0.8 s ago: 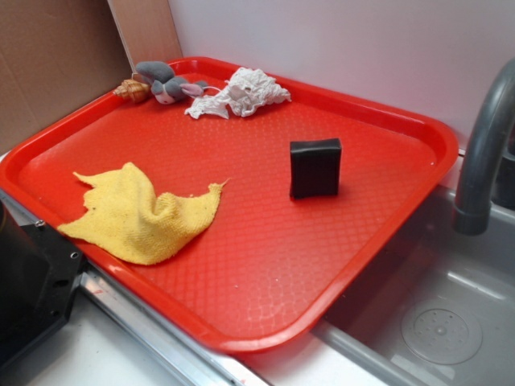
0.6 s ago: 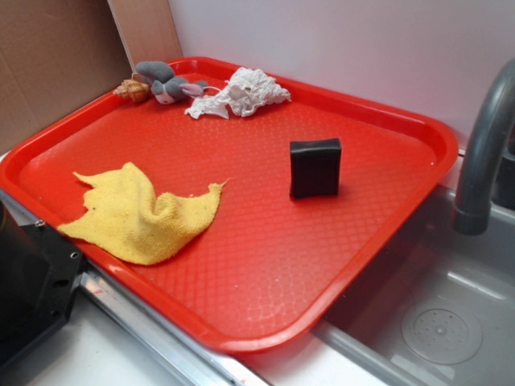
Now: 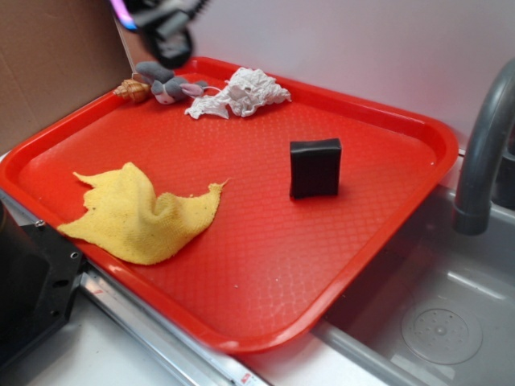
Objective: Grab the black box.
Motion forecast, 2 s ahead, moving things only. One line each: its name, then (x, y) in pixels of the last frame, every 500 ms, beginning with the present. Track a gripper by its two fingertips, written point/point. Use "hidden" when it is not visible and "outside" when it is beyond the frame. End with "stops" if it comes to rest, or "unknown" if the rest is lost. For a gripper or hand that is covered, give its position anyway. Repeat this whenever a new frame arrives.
black box: (315, 168) (315, 168) (315, 168) (311, 168) (197, 84)
robot's right gripper: (164, 37)/(196, 63) (305, 80)/(329, 116) (330, 148)/(343, 186) (330, 171)/(337, 194) (200, 75)/(217, 91)

